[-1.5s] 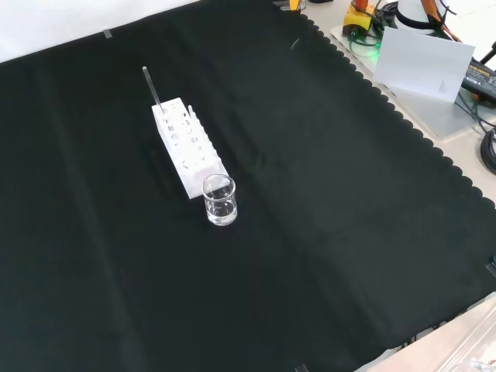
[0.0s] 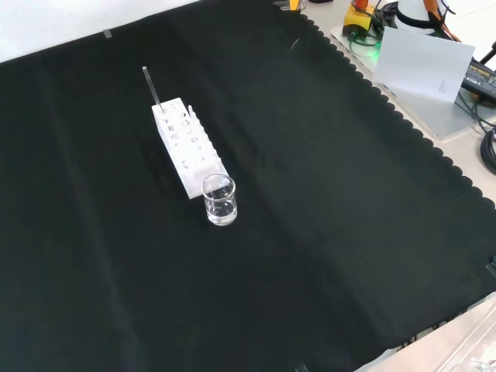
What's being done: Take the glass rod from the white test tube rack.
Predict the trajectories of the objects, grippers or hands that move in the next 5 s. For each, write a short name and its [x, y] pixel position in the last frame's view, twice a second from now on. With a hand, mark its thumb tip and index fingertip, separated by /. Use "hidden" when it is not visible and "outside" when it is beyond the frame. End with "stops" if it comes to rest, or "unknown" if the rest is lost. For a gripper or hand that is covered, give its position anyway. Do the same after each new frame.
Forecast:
white and black robot hand: outside outside outside outside outside outside [177, 50]/[122, 40] [172, 66]/[120, 58] [167, 78]/[120, 73] [164, 80]/[120, 75] [163, 82]/[124, 77]

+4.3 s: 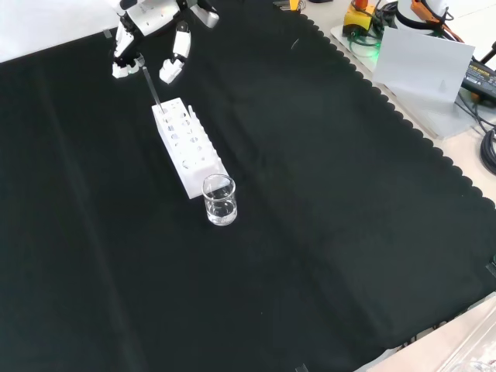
glass rod: [159, 103] [159, 103] [159, 103] [159, 103] [159, 103] [158, 104] [158, 95] [159, 79] [160, 67] [167, 61] [172, 58]
white and black robot hand: [164, 79]/[119, 74] [163, 81]/[121, 76] [162, 83]/[128, 79] [162, 86]/[135, 82] [160, 87]/[137, 85] [156, 88]/[141, 86] [157, 80]/[146, 79] [161, 61]/[151, 59] [166, 45]/[156, 44] [174, 38]/[164, 36] [180, 34]/[169, 32]

